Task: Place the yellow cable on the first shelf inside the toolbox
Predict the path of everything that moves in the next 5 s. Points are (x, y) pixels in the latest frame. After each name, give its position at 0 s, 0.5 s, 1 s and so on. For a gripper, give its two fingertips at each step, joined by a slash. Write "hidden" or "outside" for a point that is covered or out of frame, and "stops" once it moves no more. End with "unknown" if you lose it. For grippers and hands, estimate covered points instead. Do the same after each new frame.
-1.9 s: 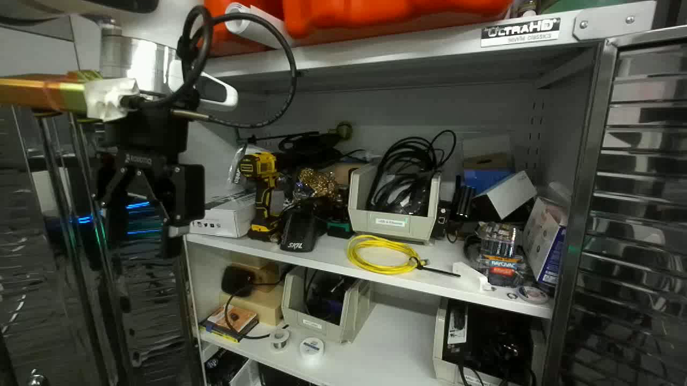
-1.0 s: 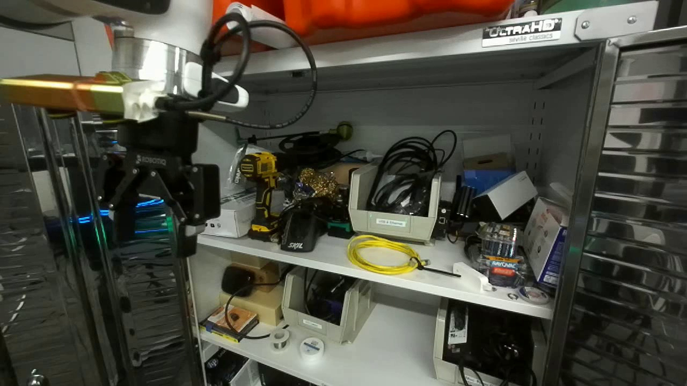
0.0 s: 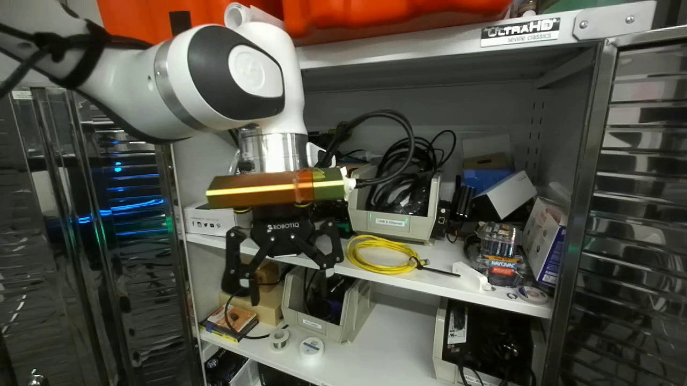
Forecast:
coiled yellow cable: (383, 255) (383, 255) (383, 255) (383, 255) (383, 255) (383, 255) (383, 255) (384, 255) (388, 256) (396, 261) (386, 274)
gripper: (323, 294)/(259, 303) (362, 271)/(310, 281) (375, 266)/(328, 275) (378, 264)/(334, 273) (378, 264)/(335, 272) (388, 275)/(344, 283) (399, 261)/(363, 275) (393, 260)/(362, 277) (392, 268)/(375, 278) (382, 274)/(378, 277) (364, 300)/(358, 304)

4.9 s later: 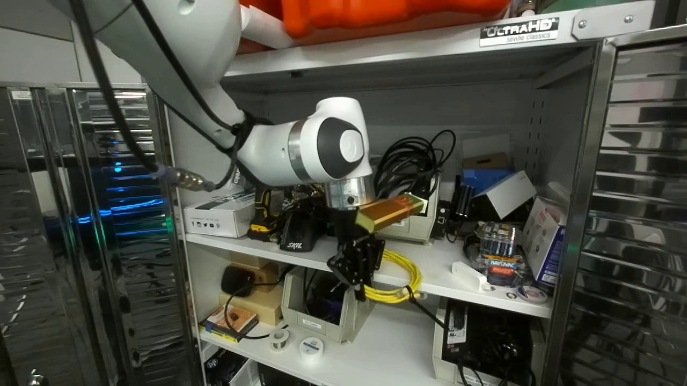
coiled yellow cable: (388, 277) (376, 259) (386, 225) (397, 192) (393, 182) (388, 171) (390, 164) (413, 172) (415, 170) (411, 166) (407, 161)
gripper: (369, 295)/(363, 299) (356, 280)/(352, 284) (378, 231)/(375, 236) (386, 195)/(383, 200) (378, 179)/(375, 183) (362, 156)/(360, 161) (369, 148)/(367, 152) (400, 177)/(398, 181) (414, 202)/(411, 206) (397, 187)/(395, 191) (399, 179)/(397, 183)

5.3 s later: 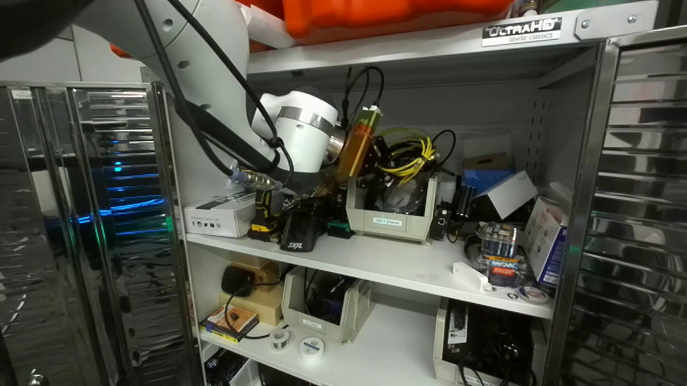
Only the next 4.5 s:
coiled yellow cable: (405, 157) (402, 167) (398, 180) (394, 185) (391, 186) (393, 191) stops
gripper: (399, 172)/(397, 176) (398, 191)/(397, 195) (395, 192)/(392, 203) (385, 180)/(375, 207) (385, 173)/(372, 202) (392, 181)/(372, 208) (371, 205)/(344, 228) (353, 234)/(314, 252) (313, 286)/(251, 295) (273, 322)/(189, 329)

